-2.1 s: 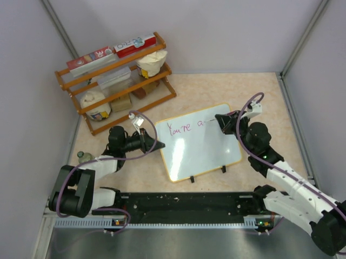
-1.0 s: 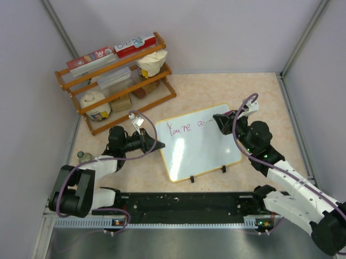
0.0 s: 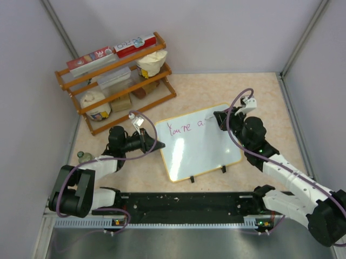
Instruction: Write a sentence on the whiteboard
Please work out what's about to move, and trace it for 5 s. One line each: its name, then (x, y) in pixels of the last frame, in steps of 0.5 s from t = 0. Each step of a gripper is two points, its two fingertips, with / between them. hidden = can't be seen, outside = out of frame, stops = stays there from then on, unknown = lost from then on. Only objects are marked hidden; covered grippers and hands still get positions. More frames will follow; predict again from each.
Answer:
pink whiteboard marker: (219, 114) (220, 116) (221, 117) (222, 116) (222, 114) (223, 115) (224, 116) (224, 115) stops
robot's right gripper: (216, 112)/(217, 111) (216, 112)/(218, 112) (218, 116)/(219, 116) (218, 113)/(219, 113) (219, 111)/(220, 111) (220, 115)/(221, 115) (220, 115)/(221, 115) (220, 113)/(221, 113) (220, 111)/(221, 111) stops

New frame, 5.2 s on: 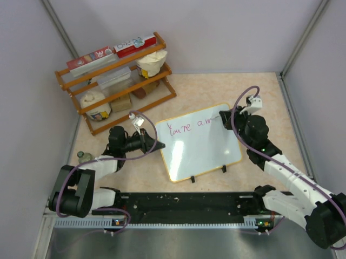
robot's right gripper: (222, 111)/(223, 111) (221, 115)/(222, 115) (222, 114)/(223, 114) (223, 112)/(224, 112) (222, 111)/(224, 112) (223, 113)/(224, 113) (223, 114)/(224, 114) (228, 114)/(229, 114) stops

